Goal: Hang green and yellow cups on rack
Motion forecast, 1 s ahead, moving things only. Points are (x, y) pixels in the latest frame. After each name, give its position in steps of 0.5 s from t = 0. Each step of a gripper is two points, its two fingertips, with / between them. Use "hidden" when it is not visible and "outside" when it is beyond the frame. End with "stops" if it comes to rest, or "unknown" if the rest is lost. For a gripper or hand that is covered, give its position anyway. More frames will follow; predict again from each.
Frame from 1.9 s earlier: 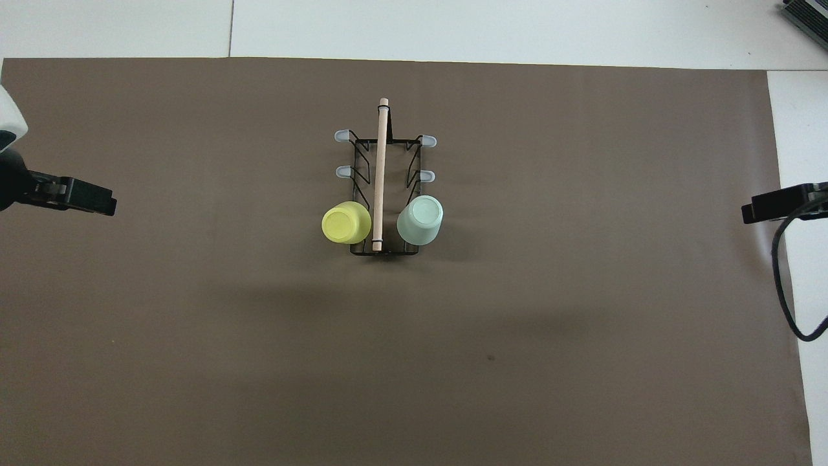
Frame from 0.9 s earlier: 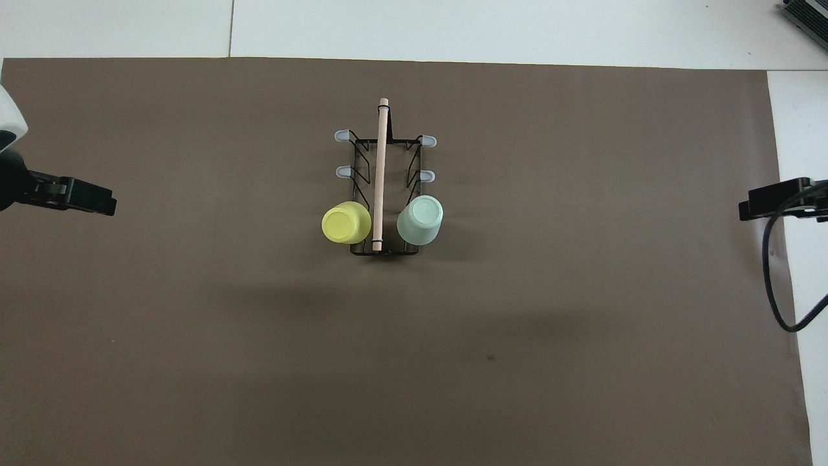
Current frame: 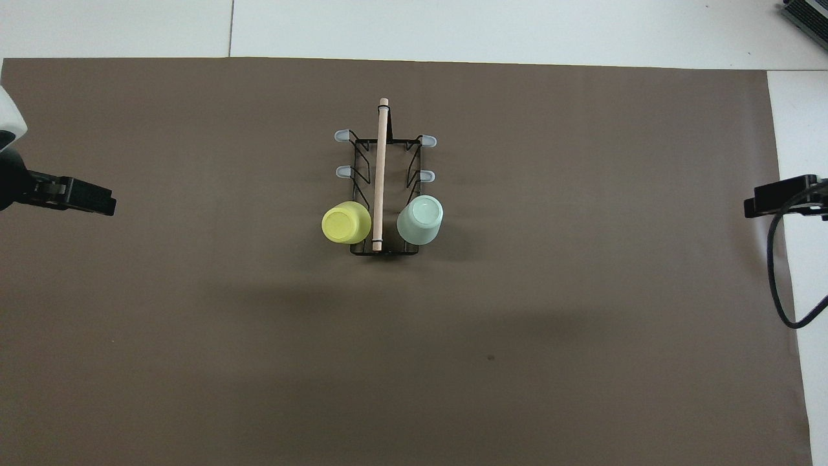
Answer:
robot's right gripper: (825, 212)/(753, 209) outside/(763, 197) outside/(762, 192)

